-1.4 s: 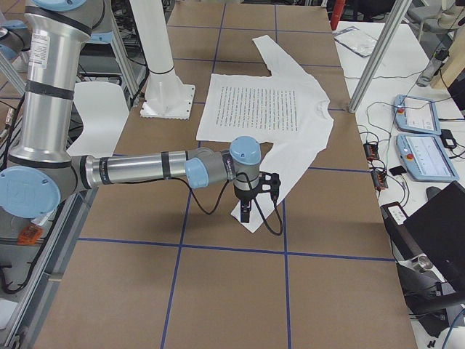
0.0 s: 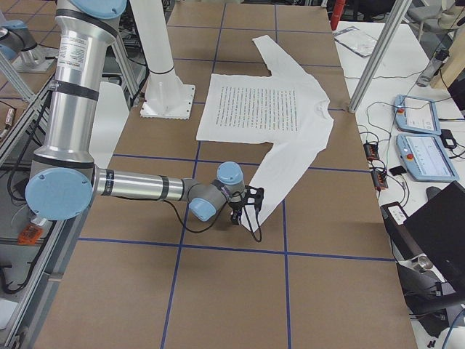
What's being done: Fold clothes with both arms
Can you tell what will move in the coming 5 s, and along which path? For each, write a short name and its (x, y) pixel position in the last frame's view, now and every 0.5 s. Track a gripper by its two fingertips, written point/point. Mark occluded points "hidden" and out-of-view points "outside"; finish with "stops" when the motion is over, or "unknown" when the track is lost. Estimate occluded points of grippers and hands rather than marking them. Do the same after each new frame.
white long-sleeved printed shirt: (273, 119) (273, 118) (273, 118) (273, 116) (273, 112) (272, 109) (271, 106) stops
robot's right gripper: (243, 204)/(239, 222) (241, 208)/(238, 222) (240, 212)/(240, 213) (259, 180)/(259, 180) (292, 134)/(292, 135) (307, 100)/(307, 101) (302, 77)/(302, 77) (287, 68)/(288, 68) (275, 68)/(275, 69) (270, 70)/(272, 74) (268, 68)/(273, 79)

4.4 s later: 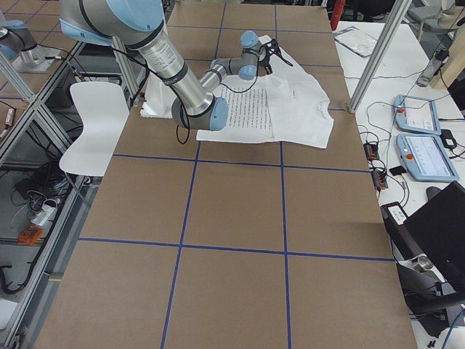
robot's left gripper: outside outside outside outside outside outside outside outside outside/(270, 3) (268, 13)/(264, 19) (262, 26)/(260, 31)
robot's right gripper: (271, 70)/(271, 72) (268, 68)/(272, 78) (271, 74)/(274, 85) (275, 74)/(277, 85) (275, 66)/(276, 78) (279, 54)/(278, 67) (287, 61)/(286, 73) (290, 86)/(291, 97) (295, 122)/(300, 136) (289, 167)/(297, 185) (285, 178)/(292, 198)

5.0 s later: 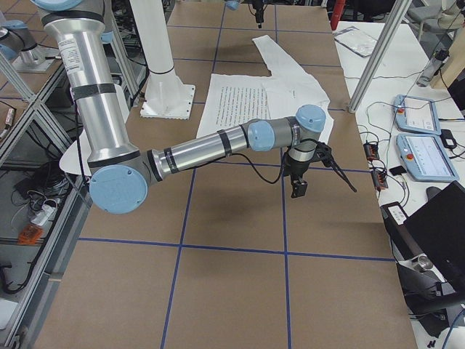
robot's left gripper: (262, 25)/(260, 30) (259, 32)/(257, 37) (259, 36)/(256, 41) (258, 39)/(256, 43) (258, 39)/(255, 43) (255, 39)/(253, 43) (255, 40)/(253, 43) (254, 42)/(254, 42) (257, 42)/(257, 42) (269, 47)/(269, 47) (286, 55)/(286, 55)
robot's right gripper: (285, 177)/(293, 197) (279, 186)/(286, 207) (279, 186)/(285, 207) (278, 186)/(285, 207) (278, 186)/(285, 207) (278, 186)/(284, 207) (278, 186)/(284, 207) (278, 186)/(284, 207) stops

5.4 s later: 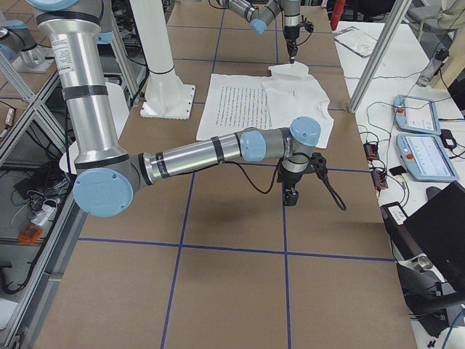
robot's left gripper: (291, 64)/(292, 64) (288, 79)/(288, 79) (281, 91)/(281, 91) (269, 103)/(269, 103) (260, 113)/(259, 113) (259, 110)/(258, 114) (274, 99)/(272, 105) (287, 73)/(283, 79) (292, 47)/(285, 53) (285, 39)/(278, 44) (285, 37)/(277, 42)
robot's right gripper: (279, 183)/(285, 204) (279, 183)/(285, 205) (279, 184)/(285, 205) (279, 185)/(285, 206) (279, 185)/(284, 207) (280, 184)/(285, 205) (288, 160)/(291, 179) (284, 132)/(286, 146) (285, 117)/(285, 129) (293, 113)/(292, 124) (289, 114)/(288, 124)

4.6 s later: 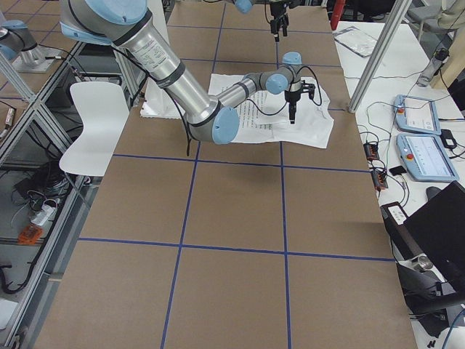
robot's left gripper: (285, 38)/(278, 43) (284, 37)/(277, 42) (285, 37)/(277, 42) (285, 37)/(277, 42) (285, 37)/(277, 42) (283, 39)/(276, 44) (268, 45)/(262, 50) (244, 54)/(241, 60) (220, 66)/(218, 72) (216, 68)/(215, 75) (216, 70)/(215, 76)
robot's right gripper: (293, 113)/(292, 124) (288, 114)/(288, 124) (285, 118)/(284, 128) (281, 122)/(282, 131) (279, 134)/(283, 142) (281, 128)/(285, 138) (262, 119)/(263, 132) (237, 111)/(235, 125) (219, 116)/(216, 130) stops

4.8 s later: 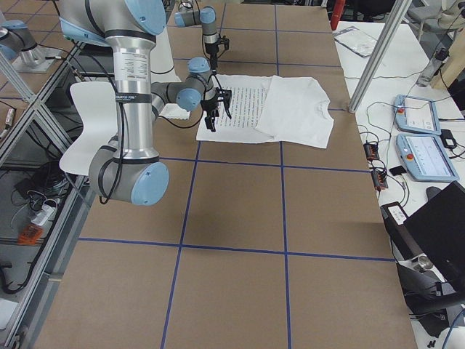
robot's right gripper: (218, 117)/(214, 131) (218, 117)/(214, 131) (218, 117)/(214, 131) (218, 118)/(214, 131) (217, 119)/(214, 132) (217, 121)/(214, 136) (214, 127)/(209, 141) (207, 129)/(203, 142) (204, 133)/(201, 144) (202, 134)/(199, 143) (201, 135)/(198, 142)

